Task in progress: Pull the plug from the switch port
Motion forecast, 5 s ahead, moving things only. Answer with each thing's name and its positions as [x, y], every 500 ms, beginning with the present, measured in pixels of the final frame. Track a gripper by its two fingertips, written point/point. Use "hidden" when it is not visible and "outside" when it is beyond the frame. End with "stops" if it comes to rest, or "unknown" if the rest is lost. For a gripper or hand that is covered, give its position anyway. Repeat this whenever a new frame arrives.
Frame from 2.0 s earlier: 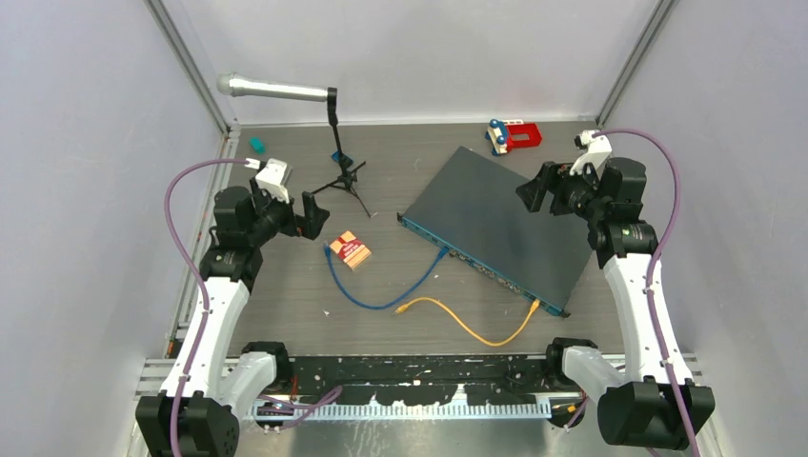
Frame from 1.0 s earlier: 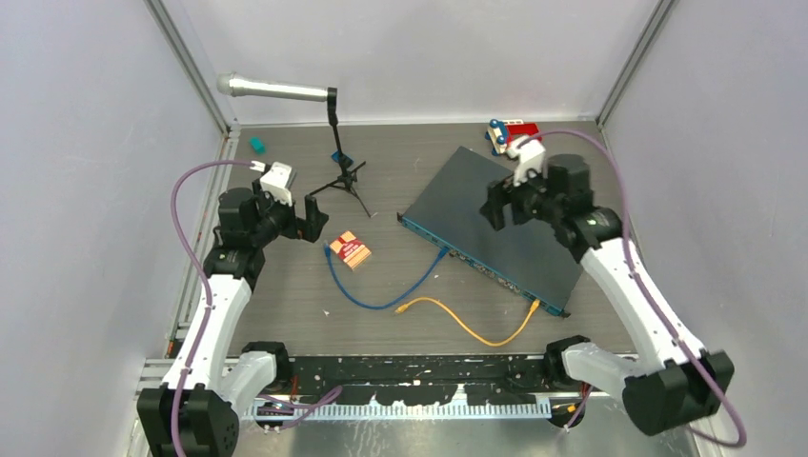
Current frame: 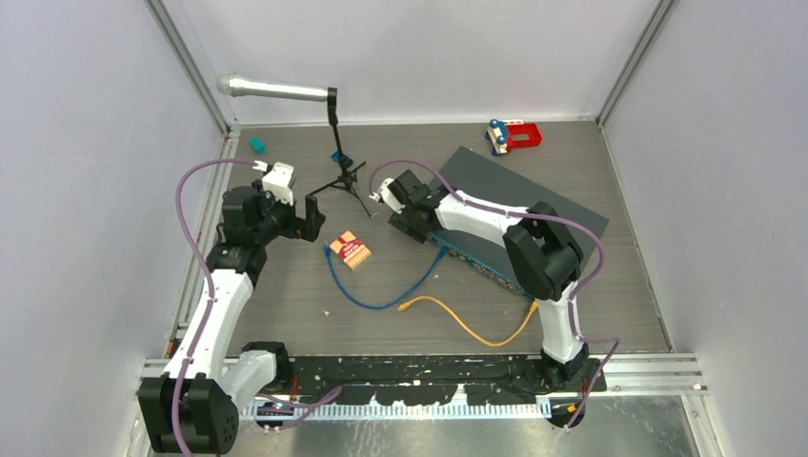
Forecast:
blue ethernet cable: [384, 283] [384, 274] [385, 261] stops
yellow ethernet cable: [470, 321] [469, 313] [467, 301] stops
left gripper: [323, 217]/[312, 196] [342, 227]/[330, 202] [371, 241]/[358, 211] [420, 222]/[402, 185] [436, 224]/[415, 187] [446, 230]/[424, 194] [450, 232]/[427, 199] [451, 233]/[430, 203] [452, 234]/[432, 208] [452, 235]/[436, 215] [452, 235]/[440, 222]
right gripper: [390, 222]/[420, 242] [398, 209]/[426, 230] [413, 188]/[435, 213] [473, 208]/[486, 235] [484, 217]/[497, 240] [488, 219]/[500, 239] [489, 221]/[502, 239] stops

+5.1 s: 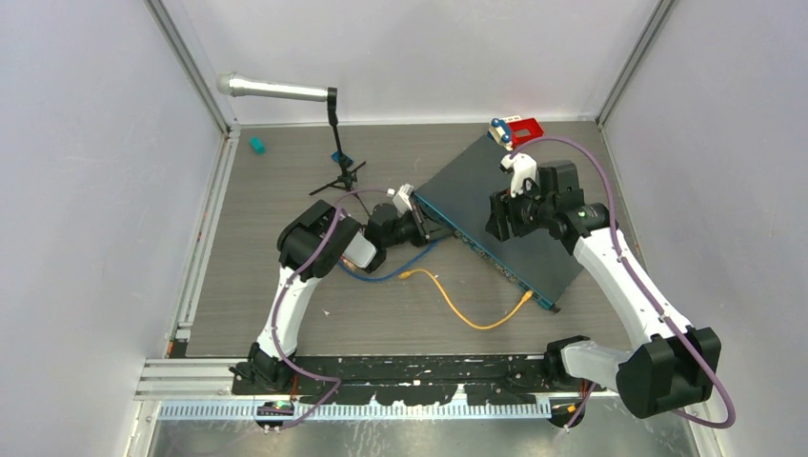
left gripper: [452, 235]/[441, 223] [451, 236]/[442, 227] [451, 236]/[442, 227] [450, 236]/[442, 228] [448, 237]/[441, 230] [448, 237]/[441, 230] [447, 238]/[440, 230] [444, 238]/[438, 230] [444, 237]/[436, 227] [443, 235]/[432, 219] [443, 233]/[428, 212]
right gripper: [486, 227]/[500, 241] [485, 229]/[500, 242] [485, 231]/[500, 243] [484, 232]/[500, 244] [484, 234]/[500, 244] [471, 239]/[488, 251] [448, 244]/[465, 262] [444, 236]/[463, 255] stops

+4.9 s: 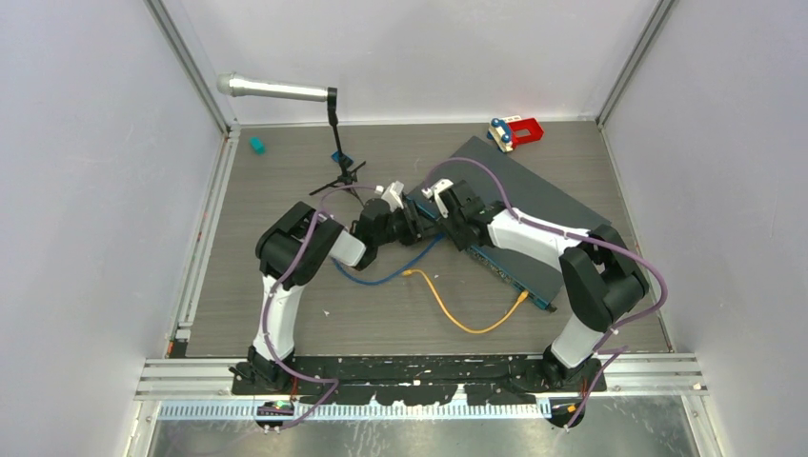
left gripper: [442, 234]/[428, 215] [444, 231]/[427, 206] [445, 233]/[430, 212] [447, 234]/[433, 218] [447, 235]/[437, 223] [446, 234]/[439, 225] [446, 233]/[440, 226] [445, 231]/[440, 225] [445, 230]/[440, 225] [445, 232]/[440, 227] [443, 237]/[439, 232]

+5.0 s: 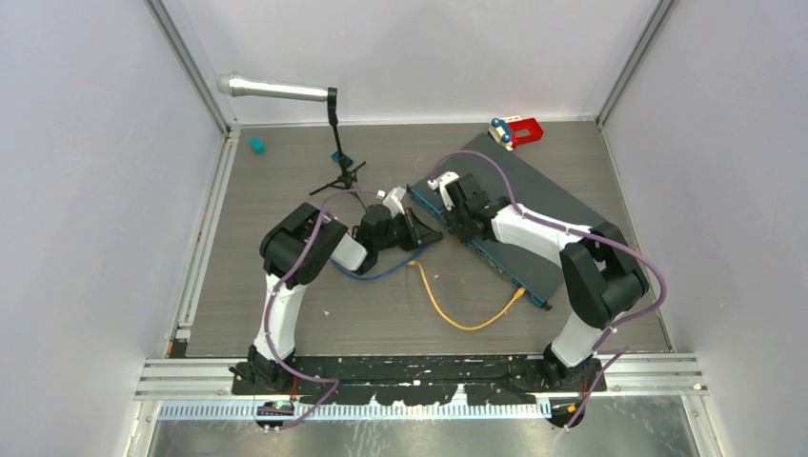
blue ethernet cable: [376, 256] [359, 249] [329, 240] [282, 248] [268, 262] stops
left gripper: [443, 237]/[439, 232] [424, 246]/[421, 241] [392, 260]/[390, 255] [340, 275]/[338, 270] [325, 290]/[329, 285] [338, 279]/[357, 280] [416, 287]/[428, 272] [495, 294]/[493, 263] [516, 292]/[506, 269] [523, 295]/[515, 281] [528, 294]/[520, 285]
right gripper: [447, 226]/[462, 242] [451, 223]/[469, 242] [454, 225]/[475, 246] [460, 229]/[482, 251] [472, 243]/[494, 264] [492, 230]/[511, 259] [518, 221]/[530, 251] [543, 217]/[547, 245] [542, 221]/[546, 245] [540, 226]/[545, 246] [539, 233]/[545, 249]

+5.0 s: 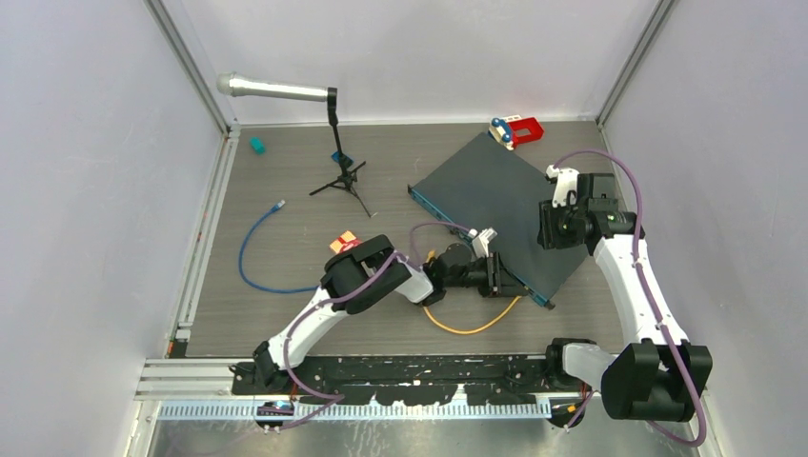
yellow ethernet cable: [461, 300] [461, 300] [462, 299] [462, 299] [462, 301] [458, 302] [438, 291] [403, 272] [336, 245] [285, 237] [263, 254]
left gripper: [528, 294]/[520, 285] [528, 293]/[522, 285] [529, 292]/[524, 286] [529, 292]/[524, 287] [529, 293]/[524, 288] [524, 297]/[521, 292] [502, 299]/[503, 294] [461, 295]/[465, 291] [397, 274]/[401, 269] [351, 260]/[356, 257] [324, 272]/[330, 267]
right gripper: [539, 234]/[545, 249] [538, 239]/[545, 250] [537, 243]/[545, 251] [536, 244]/[545, 252] [533, 249]/[543, 256] [528, 257]/[538, 262] [530, 243]/[540, 250] [529, 235]/[539, 242] [525, 234]/[538, 241] stops

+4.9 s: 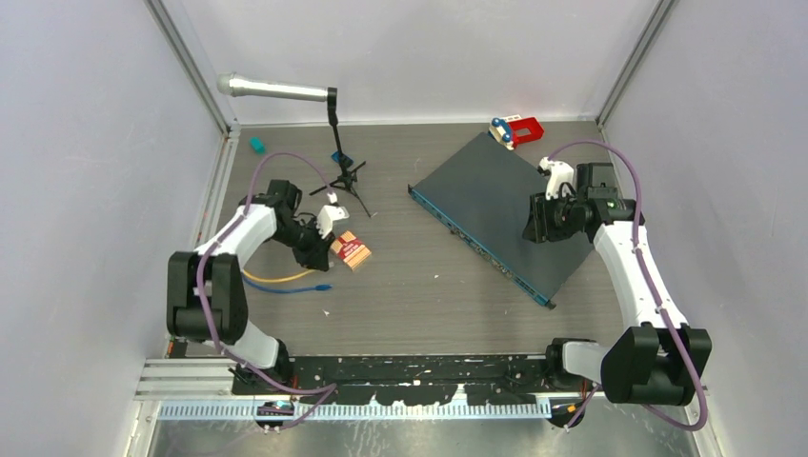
yellow ethernet cable: [263, 252] [263, 263] [263, 271] stops
left gripper: [323, 271]/[328, 268] [330, 275]/[346, 262] [342, 280]/[370, 253] [417, 269]/[441, 244] [434, 258]/[453, 236] [445, 251]/[459, 232] [446, 250]/[459, 233] [447, 249]/[458, 234] [445, 251]/[457, 236] [440, 255]/[454, 238] [437, 258]/[451, 240]
right gripper: [523, 236]/[535, 242] [509, 238]/[522, 245] [495, 238]/[509, 246] [502, 232]/[515, 245] [506, 230]/[517, 243] [507, 229]/[517, 243] [506, 231]/[517, 244] [505, 233]/[517, 245] [502, 238]/[513, 248] [490, 248]/[501, 258] [481, 251]/[492, 263]

